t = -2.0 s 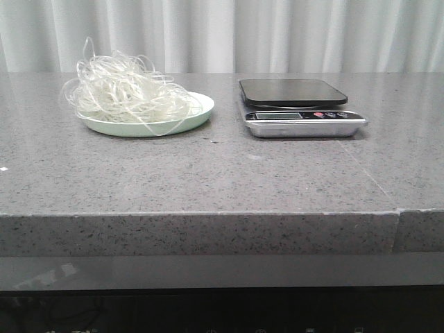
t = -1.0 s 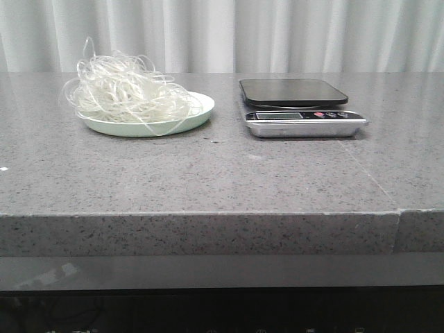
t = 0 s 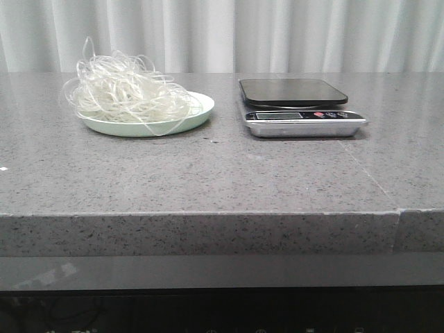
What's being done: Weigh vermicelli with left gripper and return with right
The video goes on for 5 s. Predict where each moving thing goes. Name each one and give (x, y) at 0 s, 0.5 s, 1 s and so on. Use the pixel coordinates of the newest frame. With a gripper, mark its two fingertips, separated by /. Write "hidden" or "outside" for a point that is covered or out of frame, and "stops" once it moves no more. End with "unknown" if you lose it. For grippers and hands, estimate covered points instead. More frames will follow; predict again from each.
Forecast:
white vermicelli bundle: (129, 92) (129, 92) (129, 92) (129, 92) (129, 92) (130, 94) (130, 96) (161, 75) (211, 39) (260, 3) (280, 39)
left gripper: outside outside outside outside (51, 28)/(108, 34) (70, 46)/(121, 52) (101, 78)/(144, 83) outside outside outside (279, 4)/(293, 4)

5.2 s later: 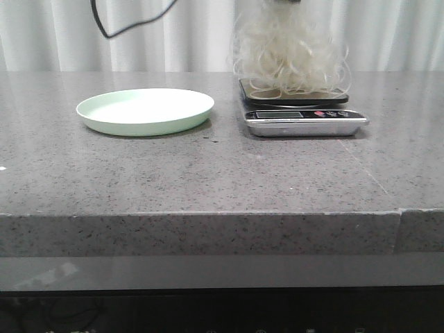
white vermicelli bundle: (289, 54) (280, 65) (279, 67) (279, 67) (279, 67) (279, 67) (279, 67) (279, 67) (279, 68) (279, 70) (280, 72)
left gripper: (279, 4)/(293, 4) (267, 20)/(301, 22) outside outside outside outside outside outside outside outside outside

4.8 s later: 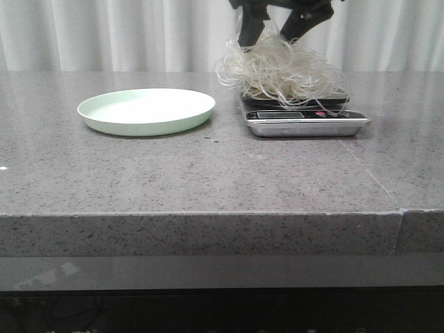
white vermicelli bundle: (280, 71) (280, 74) (280, 68) (212, 4) (150, 24) (145, 85) (136, 90) stops
right gripper: (245, 51)/(285, 44) (257, 62)/(272, 58) (259, 46)/(274, 42) outside outside (134, 48)/(151, 46) outside outside outside outside outside

